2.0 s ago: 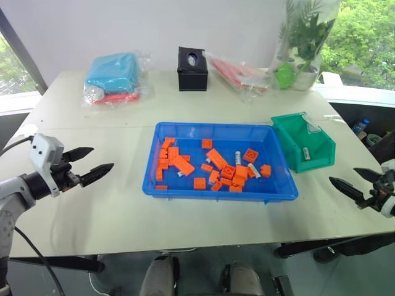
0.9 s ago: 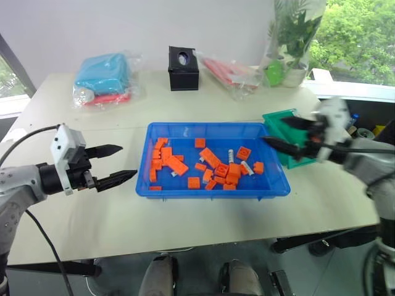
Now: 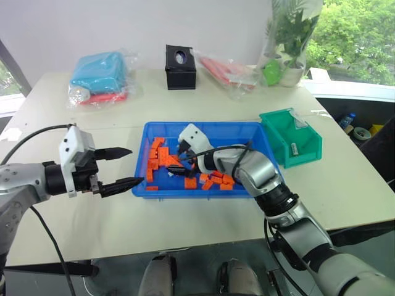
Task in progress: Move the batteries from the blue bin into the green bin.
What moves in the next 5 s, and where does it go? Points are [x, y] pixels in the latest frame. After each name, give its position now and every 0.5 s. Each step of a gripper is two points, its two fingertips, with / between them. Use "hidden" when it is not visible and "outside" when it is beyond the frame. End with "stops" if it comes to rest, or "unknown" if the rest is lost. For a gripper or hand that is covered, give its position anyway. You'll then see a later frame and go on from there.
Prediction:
white battery: [175, 173] [175, 173] [181, 172] [186, 171] [187, 170] [188, 171] [187, 177] [186, 181] [184, 181] [182, 181] [203, 135]
long orange brick: [174, 165] [173, 165] [172, 156] [170, 148] [169, 145] [171, 145] stops
left gripper: [133, 152]/[144, 179] [133, 149]/[146, 176] [137, 147]/[150, 173] [140, 144]/[154, 170] [144, 142]/[157, 169] [149, 141]/[160, 168] [149, 141]/[160, 168] [150, 142]/[161, 170] [150, 144]/[161, 172] [150, 146]/[161, 174] [154, 150]/[163, 179]
right gripper: [179, 154]/[166, 168] [176, 160]/[168, 173] [178, 153]/[170, 164] [181, 146]/[171, 154] [193, 152]/[182, 165] [188, 163]/[180, 171] [188, 165]/[183, 168] [187, 171]/[181, 177] [185, 174]/[179, 180] [183, 177]/[178, 182] [202, 131]/[198, 134]

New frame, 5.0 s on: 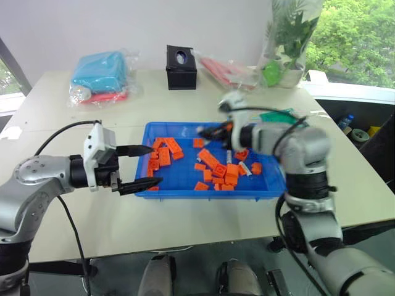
white battery: [203, 135] [288, 123] [285, 126] [280, 128] [276, 129] [276, 129] [273, 128] hidden [272, 127] stops
white battery: [202, 157] [197, 157] [198, 157] [200, 157] [201, 157] [201, 157] hidden [197, 155] [198, 155] [198, 156] [208, 151]
long orange brick: [208, 158] [202, 158] [204, 158] [206, 158] [207, 158] [209, 154] [165, 154] [167, 157] stops
left gripper: [154, 150]/[163, 179] [161, 145]/[169, 173] [162, 144]/[171, 172] [162, 142]/[172, 170] [162, 141]/[173, 169] [162, 141]/[173, 168] [162, 138]/[173, 166] [162, 134]/[173, 164] [161, 136]/[173, 166] stops
right gripper: [202, 131]/[198, 134] [287, 118]/[283, 121] [263, 129]/[257, 134] [232, 143]/[225, 149] [208, 154]/[198, 161] [209, 149]/[201, 154] [164, 147]/[154, 155] [197, 141]/[195, 158] [200, 146]/[199, 164] [198, 150]/[197, 164] [208, 148]/[206, 153]

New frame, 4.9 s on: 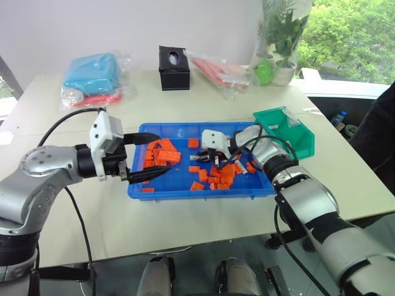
white battery: [197, 158] [251, 123] hidden hidden hidden hidden hidden hidden hidden hidden [285, 138]
white battery: hidden [229, 157] [228, 157] [228, 157] [227, 157] [226, 157] [234, 143] [262, 122] hidden hidden hidden
left gripper: [160, 137]/[172, 167] [167, 145]/[173, 173] [168, 143]/[177, 171] [170, 142]/[180, 170] [170, 139]/[180, 167] [169, 137]/[179, 165] [169, 135]/[180, 163] [170, 135]/[181, 163] [172, 138]/[182, 166] [172, 137]/[182, 166] [169, 134]/[179, 163]
right gripper: [197, 155]/[196, 160] [249, 119]/[245, 122] [243, 130]/[232, 134] [236, 142]/[220, 146] [229, 149]/[212, 153] [227, 154]/[213, 159] [235, 142]/[227, 146] [268, 122]/[261, 127] [281, 126]/[265, 137] [253, 153]/[246, 171] [250, 155]/[246, 175]

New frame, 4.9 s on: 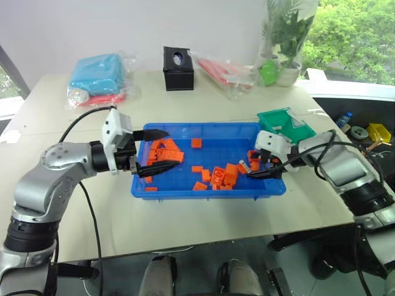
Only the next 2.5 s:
white battery: [245, 166] [246, 166] [246, 167] [247, 168] [249, 169] [272, 137]
right gripper: [251, 155]/[247, 175] [248, 155]/[243, 174] [245, 158]/[242, 176] [244, 162]/[242, 176] [246, 165]/[243, 171] [264, 129]/[259, 134]

